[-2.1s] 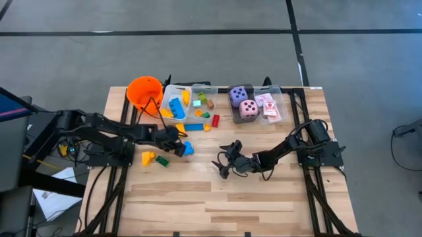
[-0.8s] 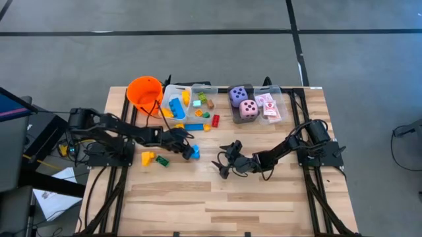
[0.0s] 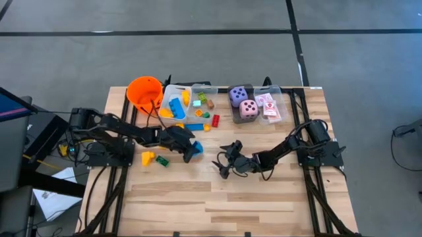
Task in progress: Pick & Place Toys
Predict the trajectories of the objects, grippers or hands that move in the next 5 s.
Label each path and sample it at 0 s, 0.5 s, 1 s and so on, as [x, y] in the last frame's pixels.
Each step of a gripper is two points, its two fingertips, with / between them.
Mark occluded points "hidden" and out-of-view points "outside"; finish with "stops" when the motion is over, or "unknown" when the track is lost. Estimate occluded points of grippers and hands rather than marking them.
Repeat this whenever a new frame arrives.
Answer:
chunky blue block: [197, 149] [188, 121] [181, 108] [180, 107] stops
dark green brick: [162, 161] [162, 161] [162, 161] [162, 161] [162, 161] [162, 161] hidden hidden hidden hidden [196, 143]
robot's left gripper: [200, 152]/[200, 152] [194, 120]/[194, 120] [181, 105]/[182, 106] [179, 105]/[184, 109] [194, 141]/[195, 147] [185, 160]/[185, 164] [170, 164]/[168, 173] [169, 158]/[163, 173] [166, 159]/[161, 174] [165, 162]/[162, 170] [185, 156]/[185, 162]

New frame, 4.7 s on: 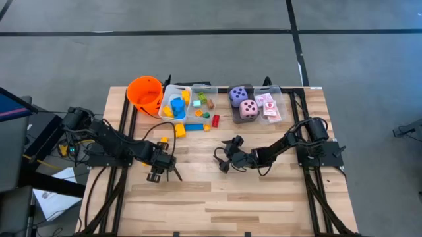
dark green brick: hidden [196, 143] [201, 103] [206, 109] [203, 111] stops
robot's left gripper: [165, 162]/[163, 168] [197, 141]/[200, 147] [202, 104]/[206, 108] [201, 98]/[207, 105] [201, 97]/[207, 104] [201, 97]/[207, 104] [201, 97]/[207, 104] [209, 111]/[212, 119] [207, 150]/[206, 159] [201, 138]/[204, 148] [195, 135]/[200, 144]
robot's right gripper: [213, 155]/[221, 142] [213, 156]/[221, 142] [213, 156]/[221, 143] [213, 156]/[221, 143] [214, 157]/[222, 144] [214, 159]/[222, 145] [214, 160]/[222, 146] [223, 153]/[231, 137] [234, 164]/[238, 145] [218, 156]/[224, 139] [212, 149]/[218, 134]

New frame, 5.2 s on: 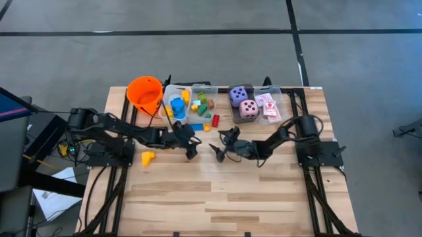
small yellow brick: [206, 127] [206, 127] [206, 127] [205, 127] [205, 127] [207, 130] [210, 114] [210, 107] [209, 112] stops
long blue brick: [194, 127] [194, 127] [193, 127] [194, 130] [194, 134] [193, 136] stops
robot's left gripper: [195, 134]/[200, 143] [193, 130]/[198, 139] [193, 130]/[198, 139] [193, 130]/[199, 138] [194, 130]/[200, 138] [195, 129]/[200, 138] [185, 119]/[191, 127] [178, 116]/[185, 125] [179, 117]/[185, 125] [179, 117]/[185, 125] [180, 120]/[186, 129]
robot's right gripper: [209, 144]/[218, 132] [201, 138]/[212, 128] [199, 132]/[210, 123] [202, 129]/[209, 124] [201, 134]/[205, 130] [202, 139]/[205, 134] [209, 119]/[213, 115] [204, 98]/[210, 94] [203, 115]/[210, 108] [212, 133]/[219, 129] [215, 136]/[223, 133]

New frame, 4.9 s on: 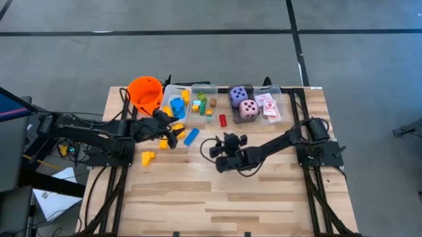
robot's left gripper: [180, 119]/[185, 127] [180, 127]/[185, 136] [181, 128]/[185, 137] stops
robot's right gripper: [217, 134]/[224, 131] [212, 139]/[225, 134] [213, 133]/[226, 129] [215, 127]/[227, 124] [217, 124]/[228, 122] [219, 129]/[223, 128] [217, 139]/[217, 139] [217, 123]/[217, 123] [221, 120]/[221, 120] [224, 120]/[224, 120] [225, 117]/[225, 117]

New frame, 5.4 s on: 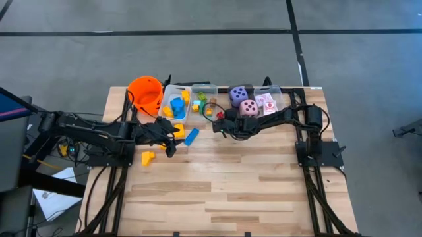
red brick: [222, 117] [221, 117] [220, 119] [219, 123] [218, 126] stops
robot's right gripper: [225, 117]/[225, 117] [225, 118]/[225, 118] [222, 122]/[222, 122] [224, 130]/[224, 130] [222, 138]/[222, 138] [216, 141]/[220, 139] [213, 138]/[224, 133] [209, 133]/[220, 130] [212, 136]/[215, 135] [207, 141]/[207, 141] [200, 130]/[200, 130]

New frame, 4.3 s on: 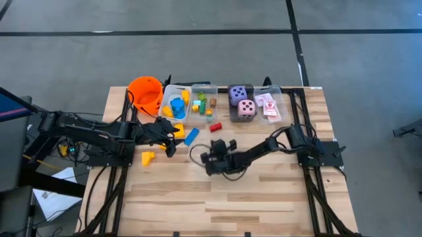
small yellow brick: [208, 113] [208, 113] [208, 113] [208, 113] [208, 113] [208, 113] [209, 112] [214, 115] stops
robot's left gripper: [180, 130]/[185, 140] [180, 131]/[185, 140] [179, 132]/[183, 141] [196, 134]/[198, 139] [207, 130]/[207, 130] [208, 128]/[208, 128] [209, 124]/[209, 124] [213, 134]/[213, 134] [215, 137]/[215, 137] [193, 130]/[193, 130] [177, 123]/[177, 123]
robot's right gripper: [211, 140]/[212, 140] [200, 135]/[200, 135] [207, 137]/[207, 137] [244, 135]/[244, 135] [241, 139]/[241, 139] [241, 141]/[241, 141] [240, 140]/[240, 140] [240, 141]/[240, 141] [235, 145]/[235, 145] [218, 148]/[221, 146] [202, 148]/[216, 142]

